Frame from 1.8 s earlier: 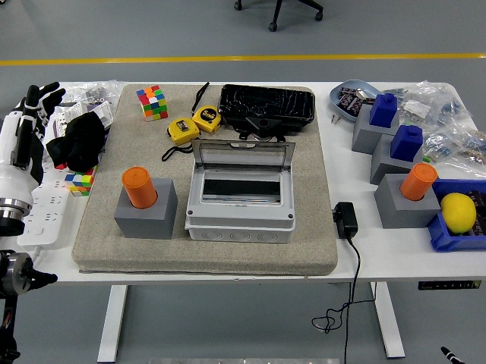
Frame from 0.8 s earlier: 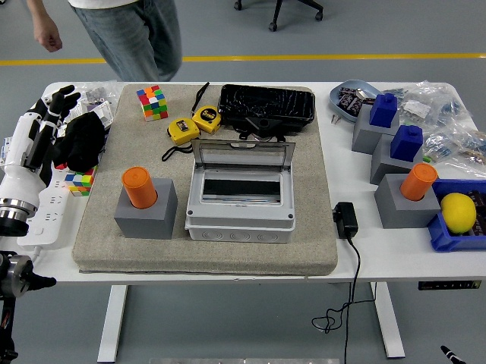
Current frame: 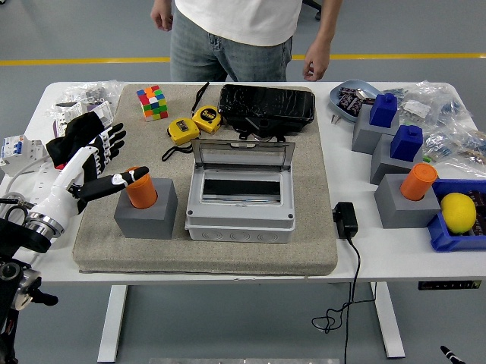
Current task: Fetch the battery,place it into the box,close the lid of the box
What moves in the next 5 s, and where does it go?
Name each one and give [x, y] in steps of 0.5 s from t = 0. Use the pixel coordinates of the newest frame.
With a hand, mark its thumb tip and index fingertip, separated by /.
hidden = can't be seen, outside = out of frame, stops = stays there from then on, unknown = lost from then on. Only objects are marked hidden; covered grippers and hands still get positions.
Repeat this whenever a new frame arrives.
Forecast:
orange cylindrical battery: [140, 187] [140, 187] [140, 187] [140, 187] [140, 187] [140, 187] [136, 191] [131, 194] [131, 193] [128, 187] [127, 171]
left robot hand: [147, 170]/[121, 126] [156, 186]/[128, 132] [166, 191]/[141, 143] [162, 190]/[145, 151] [163, 186]/[149, 152] [164, 185]/[149, 161] [164, 183]/[148, 175] [167, 178]/[144, 180] [169, 174]/[142, 178] [166, 165]/[138, 170] [171, 151]/[142, 156]
human hand on the left: [169, 27]/[165, 30] [188, 36]/[187, 40] [191, 38]/[189, 43] [194, 39]/[191, 44] [196, 39]/[191, 44] [196, 41]/[191, 45] [195, 42]/[191, 47] [193, 39]/[190, 44] [188, 29]/[187, 33] [170, 33]/[169, 37] [165, 37]/[165, 42]
human hand on the right: [305, 73]/[309, 80] outside outside outside outside outside outside [301, 64]/[307, 69] [259, 59]/[264, 65] [230, 140]/[248, 148] [232, 150]/[249, 155]

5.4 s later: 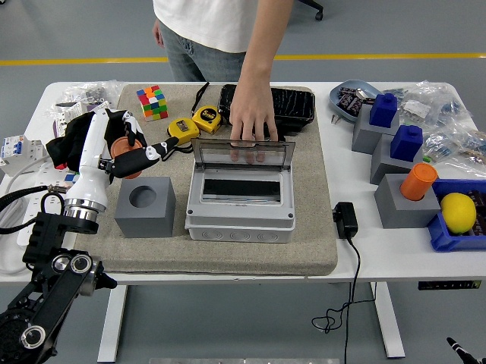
orange cylindrical battery: [127, 158] [192, 179] [235, 199] [242, 199] [239, 192] [238, 188] [240, 188] [240, 189] stops
left robot hand: [176, 140]/[144, 144] [244, 183]/[211, 175] [285, 212]/[254, 200] [286, 213]/[258, 201] [279, 204]/[251, 194] [278, 200]/[248, 189] [280, 203]/[249, 190] [284, 208]/[256, 192] [286, 211]/[267, 190] [288, 213]/[273, 187] [291, 215]/[278, 185]

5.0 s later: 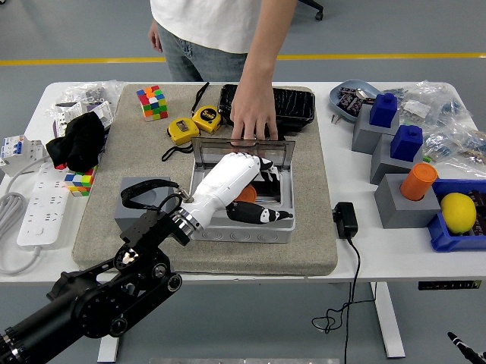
left robot hand: [291, 215]/[278, 185] [297, 223]/[295, 184] [313, 231]/[314, 200] [281, 170]/[303, 153] [170, 69]/[226, 63] [115, 33]/[162, 34] [156, 58]/[172, 52] [203, 93]/[194, 74] [231, 144]/[212, 105] [236, 164]/[219, 126] [246, 179]/[229, 140]
human hand on the left: [159, 46]/[160, 52] [159, 46]/[160, 52] [161, 40]/[161, 45] [166, 32]/[165, 37] [174, 21]/[173, 25] [174, 24]/[173, 29] [166, 35]/[166, 40] [160, 44]/[161, 49] stops
human hand on the right: [235, 155]/[249, 159] [235, 156]/[249, 160] [285, 142]/[295, 150] [319, 157]/[323, 170] [270, 183]/[267, 201] [308, 167]/[312, 179] [282, 158]/[287, 165] [233, 156]/[235, 162] stops

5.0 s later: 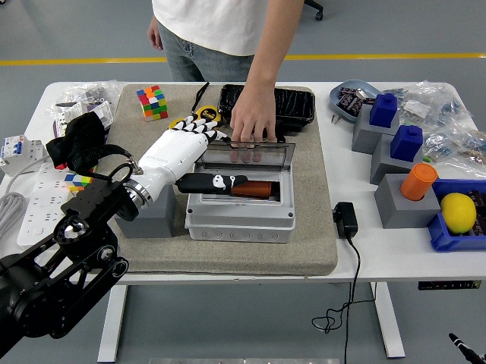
transparent box lid: [243, 155] [244, 160] [242, 174] [241, 183] stops
left robot hand: [246, 179]/[229, 140] [253, 192]/[238, 149] [258, 212]/[245, 170] [259, 208]/[247, 167] [230, 146]/[227, 121] [107, 77]/[139, 73] [37, 50]/[72, 53] [65, 77]/[72, 74] [73, 94]/[85, 94] [69, 99]/[88, 103] [66, 100]/[89, 108]
human hand on the left: [157, 44]/[159, 49] [160, 40]/[162, 45] [177, 31]/[176, 35] [179, 13]/[178, 18] outside outside outside outside outside outside outside
human hand on the right: [233, 155]/[235, 161] [233, 148]/[244, 155] [234, 156]/[246, 159] [235, 158]/[246, 160] [225, 144]/[235, 152] outside outside outside outside outside outside

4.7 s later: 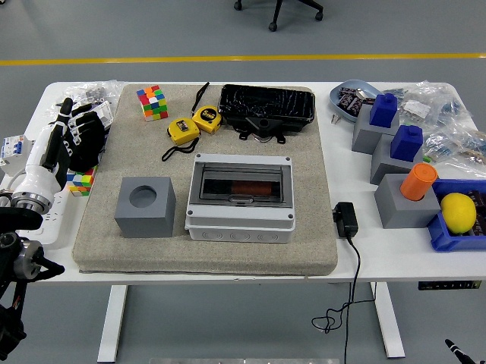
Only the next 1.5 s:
left robot hand: [68, 100]/[90, 106] [65, 101]/[88, 109] [51, 98]/[80, 110] [48, 97]/[78, 108]

